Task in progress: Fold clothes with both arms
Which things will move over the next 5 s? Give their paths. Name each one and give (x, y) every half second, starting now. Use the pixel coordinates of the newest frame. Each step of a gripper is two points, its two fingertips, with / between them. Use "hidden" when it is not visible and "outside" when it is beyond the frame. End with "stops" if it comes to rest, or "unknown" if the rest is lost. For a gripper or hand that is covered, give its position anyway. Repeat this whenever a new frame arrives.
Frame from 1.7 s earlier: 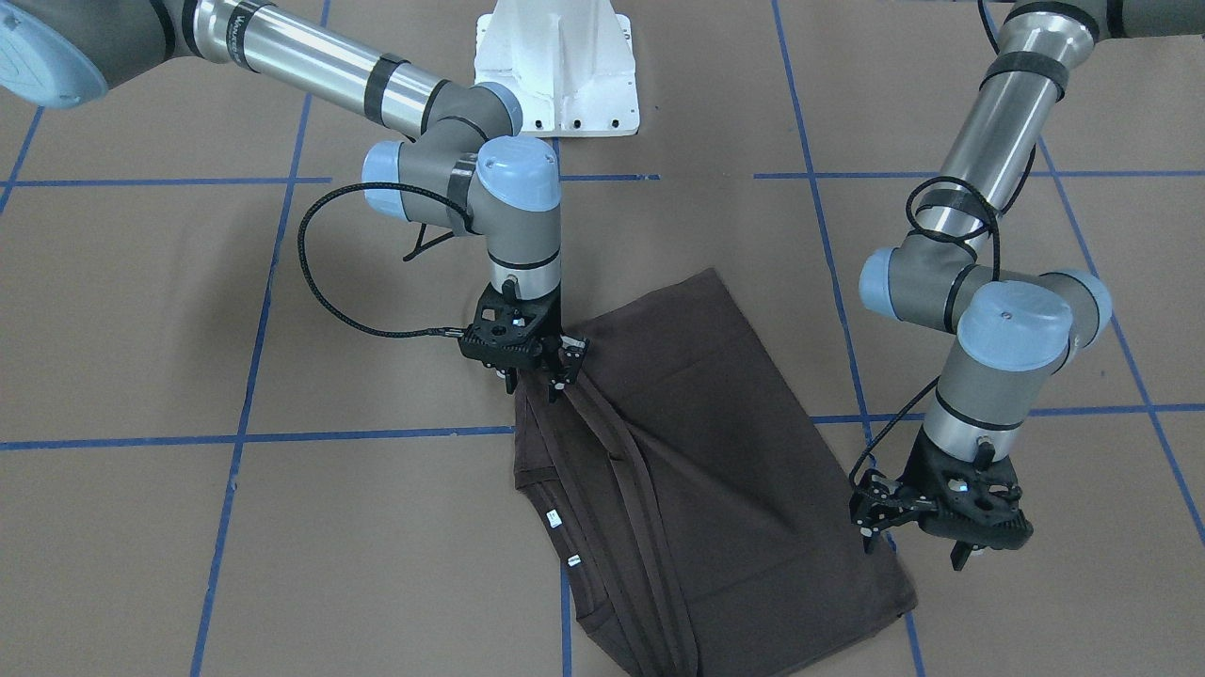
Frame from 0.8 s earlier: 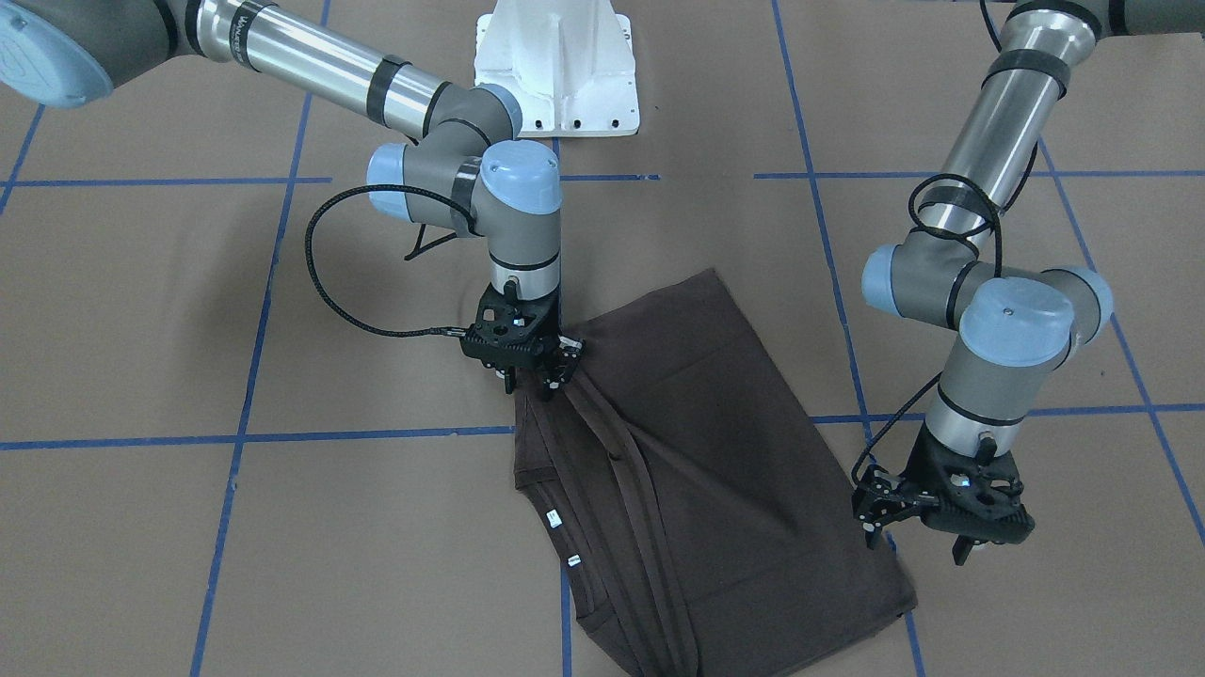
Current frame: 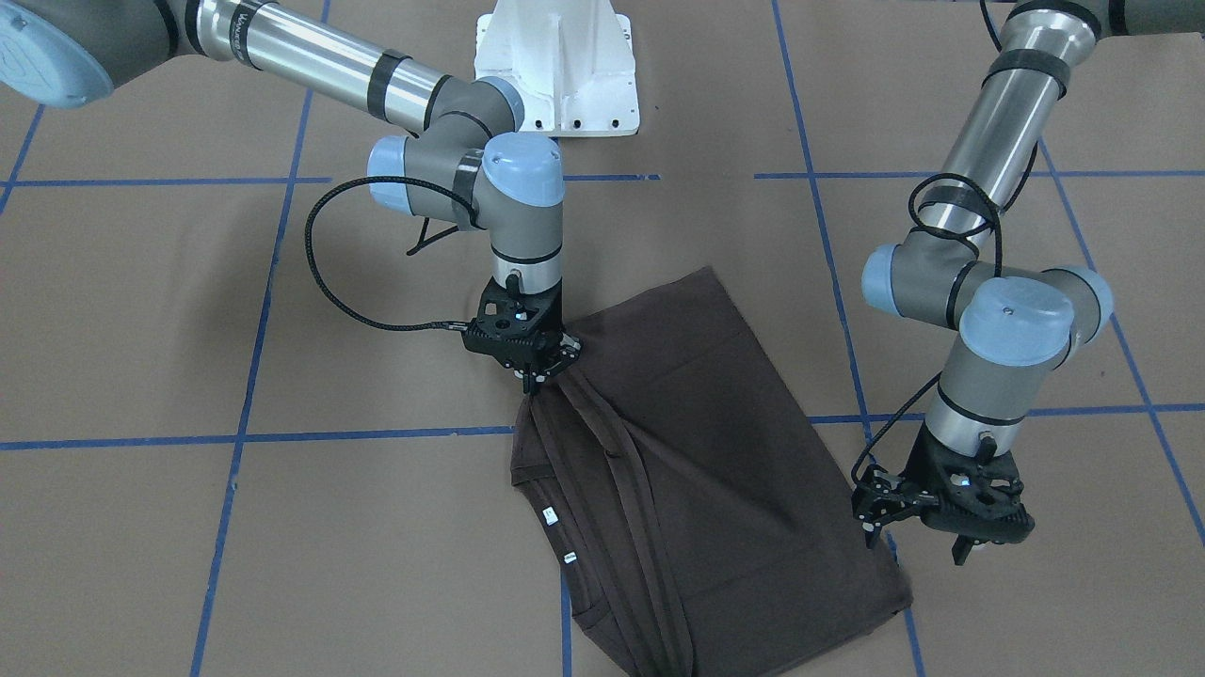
dark brown T-shirt: (693, 487) (628, 415) (579, 360) (570, 350) (570, 350) (570, 350) (570, 350) (570, 350) (570, 350) (570, 349) (562, 345)
robot's left gripper: (952, 560)/(871, 544) (944, 560)/(863, 543) (938, 559)/(857, 541) (930, 554)/(850, 535) (927, 551)/(848, 532) stops
robot's right gripper: (534, 390)/(532, 390) (515, 297)/(513, 297) (471, 220)/(470, 220) (478, 216)/(450, 215) (507, 192)/(447, 199) (501, 190)/(465, 198) (498, 189)/(472, 195) (488, 190)/(485, 191) (486, 189)/(486, 189) (454, 191)/(454, 191) (444, 180)/(444, 180)

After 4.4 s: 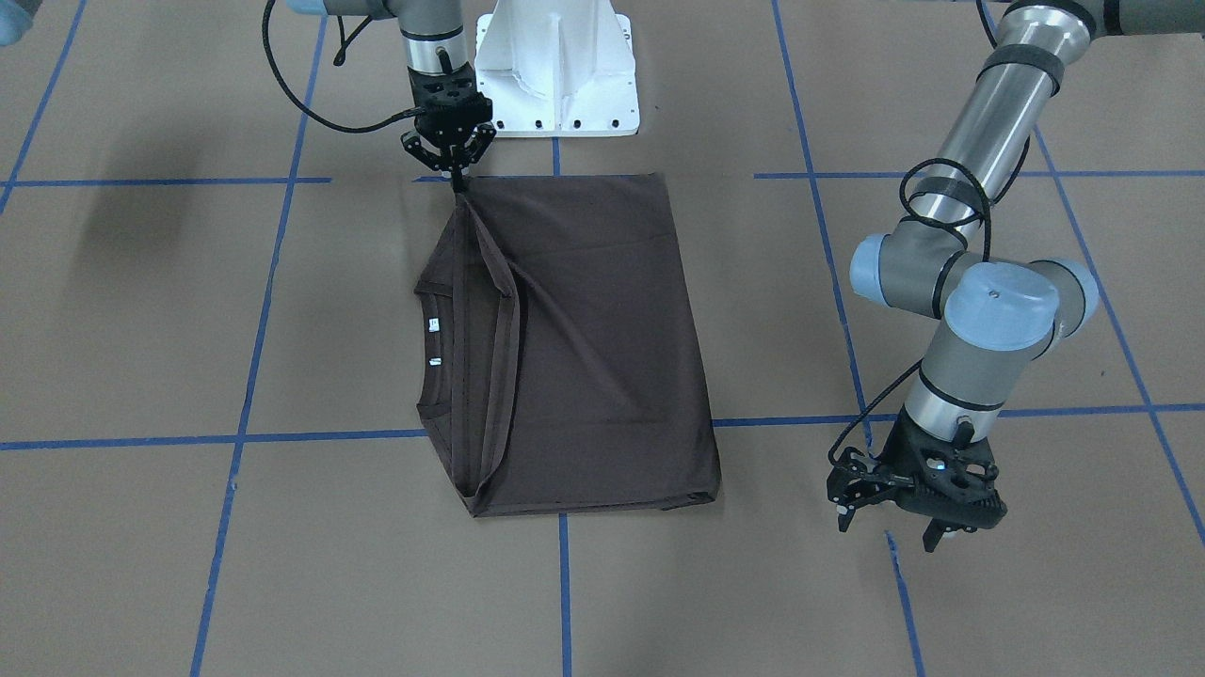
robot's left gripper: (922, 546)/(844, 527) (921, 546)/(842, 526) (910, 541)/(831, 521) (825, 462)/(756, 445) (717, 287)/(662, 270) (673, 206)/(636, 199) (654, 188)/(635, 187) (648, 178)/(629, 177) (643, 173)/(625, 172) (629, 170)/(627, 170) (622, 167)/(621, 167)
robot's right gripper: (459, 191)/(458, 191) (444, 181)/(444, 181) (464, 174)/(441, 176) (477, 170)/(420, 185) (453, 198)/(399, 208) (440, 214)/(386, 220) (438, 217)/(384, 223) (437, 218)/(383, 224) (437, 219)/(383, 225) (437, 222)/(384, 226) (464, 224)/(412, 220)

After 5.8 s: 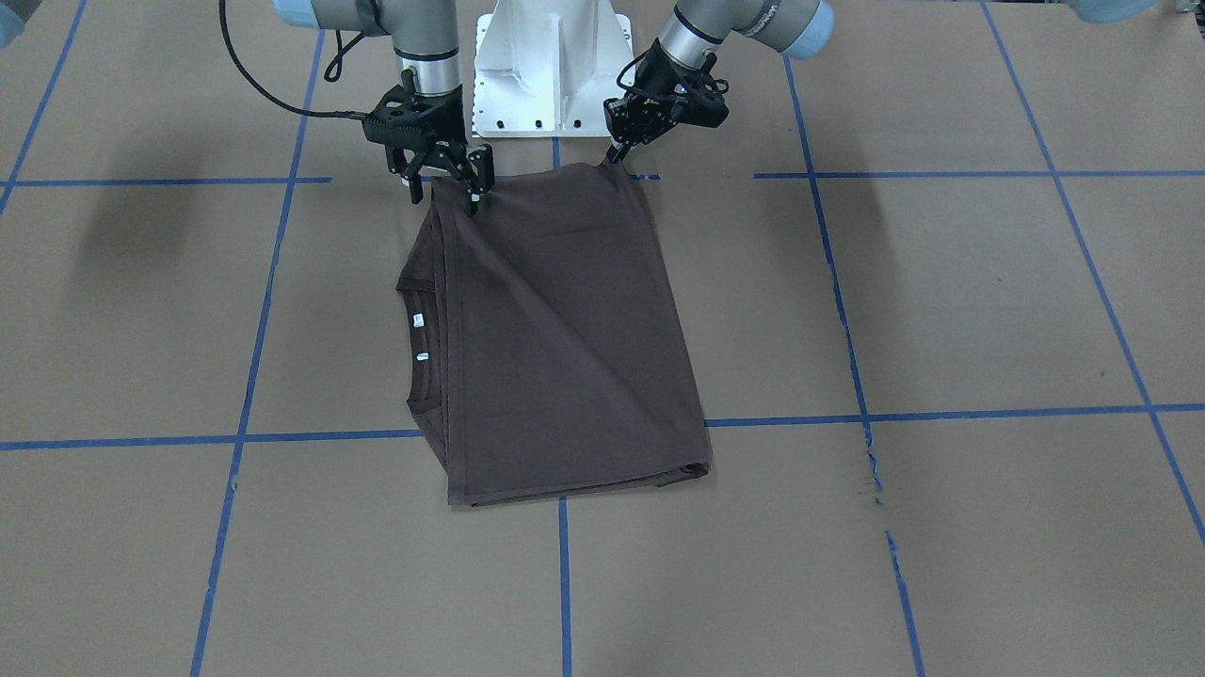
dark brown T-shirt: (554, 340) (554, 340) (553, 340) (551, 340) (549, 339) (551, 311) (557, 261) (563, 240) (567, 276) (570, 298) (570, 309)
robot's left gripper: (612, 163)/(611, 162) (611, 162)/(610, 162) (611, 162)/(610, 162) (611, 162)/(610, 161) (610, 161)/(609, 161) (609, 145)/(608, 145) (617, 74)/(615, 73) (623, 61)/(621, 60) (642, 164)/(640, 163) (668, 241)/(666, 241) (680, 288)/(678, 289)
robot's right gripper: (471, 215)/(421, 204) (469, 212)/(426, 202) (467, 215)/(430, 207) (464, 216)/(433, 209) (452, 216)/(445, 214) (457, 209)/(454, 209) (462, 156)/(459, 155) (462, 149)/(458, 148) (469, 231)/(465, 230) (491, 291)/(487, 290) (501, 329)/(497, 328)

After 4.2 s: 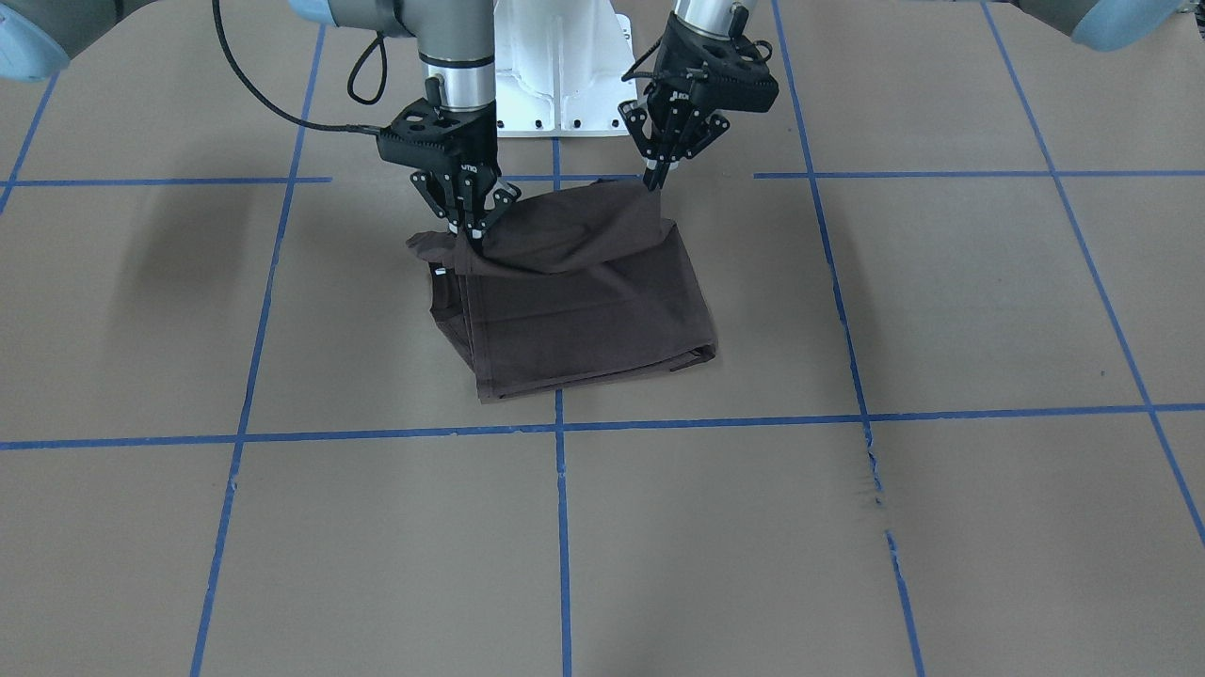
dark brown T-shirt: (569, 288) (570, 303) (570, 310) (570, 310) (570, 310) (570, 311) (570, 312) (570, 314) stops
robot's left gripper: (652, 186)/(650, 186) (674, 263)/(673, 264) (682, 294)/(679, 294) (699, 302)/(674, 302) (743, 306)/(674, 296) (745, 307)/(676, 297) (744, 306)/(674, 296) (744, 304)/(675, 294) (739, 306)/(671, 297) (713, 344)/(653, 341) (684, 357)/(657, 357)
robot's right gripper: (472, 253)/(469, 252) (499, 310)/(495, 309) (500, 331)/(496, 330) (525, 333)/(487, 326) (573, 300)/(506, 293) (576, 283)/(513, 283) (556, 316)/(492, 314) (542, 395)/(473, 389) (523, 477)/(445, 468) (495, 481)/(414, 473) (481, 477)/(401, 468)

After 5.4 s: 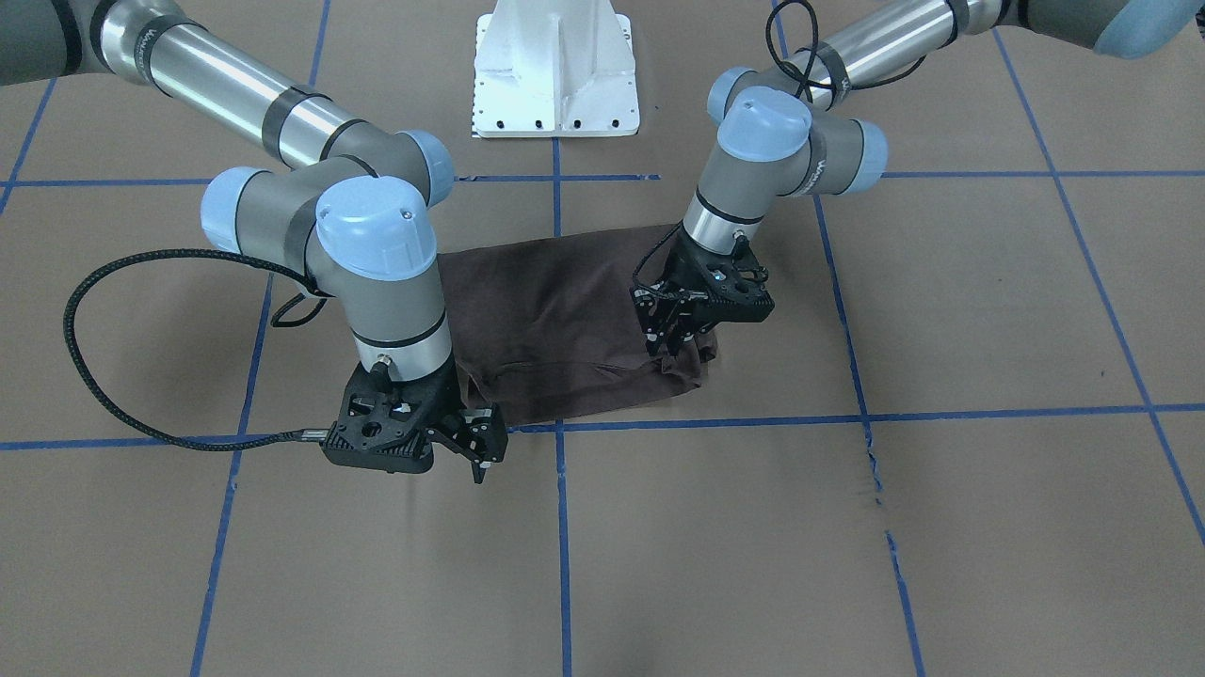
dark brown T-shirt: (569, 323) (569, 323) (569, 323) (569, 323) (569, 323) (569, 323) (569, 323) (583, 329) (606, 339) (627, 348) (627, 348)
robot's left gripper: (671, 353)/(648, 352) (667, 352)/(653, 352) (666, 353)/(666, 353) (699, 355)/(668, 353) (703, 357)/(680, 356) (706, 358)/(683, 357) (709, 357)/(689, 357) (702, 359)/(702, 359) (746, 378)/(746, 378) (772, 390)/(761, 389) (820, 398)/(764, 386)
robot's right gripper: (478, 477)/(398, 468) (475, 476)/(396, 467) (474, 477)/(395, 468) (474, 477)/(395, 468) (475, 476)/(396, 467) (473, 476)/(395, 467) (473, 476)/(394, 467) (472, 476)/(393, 467) (471, 476)/(392, 467) (466, 477)/(386, 471) (378, 476)/(295, 477)

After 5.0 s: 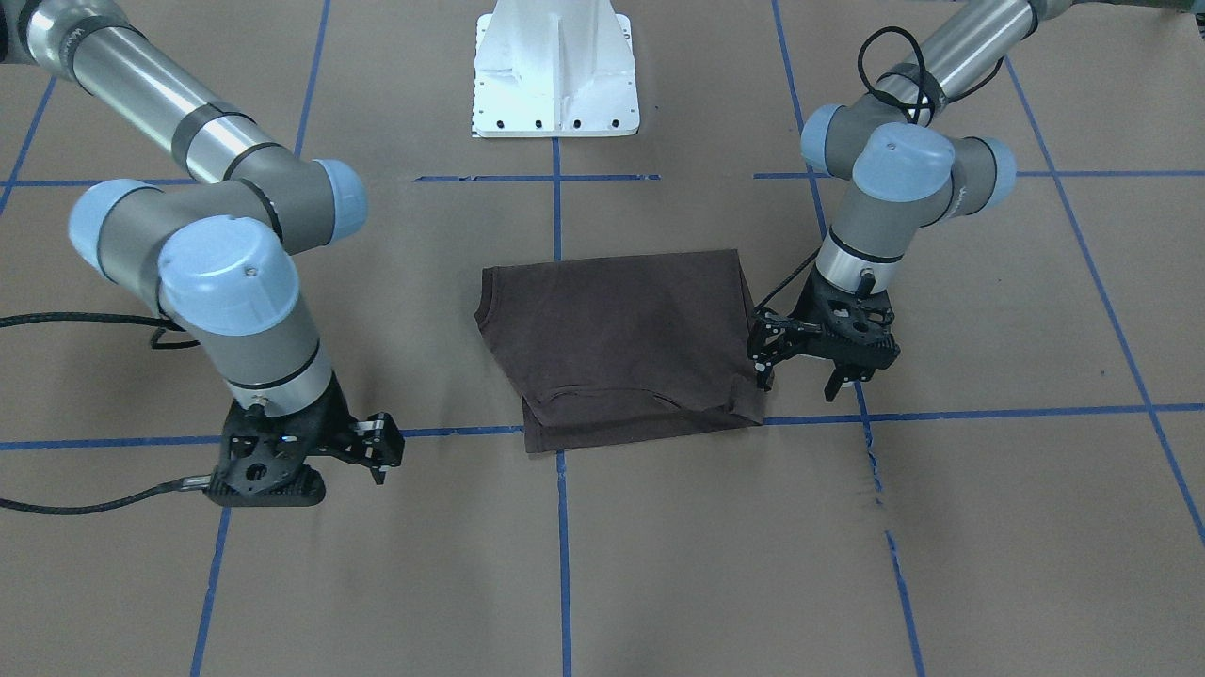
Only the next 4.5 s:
robot's left gripper: (820, 398)/(763, 386) (950, 392)/(874, 370) (1155, 362)/(1068, 334) outside/(1203, 294) outside outside outside stops
robot's right gripper: (379, 476)/(296, 477) (138, 422)/(43, 439) outside outside outside stops

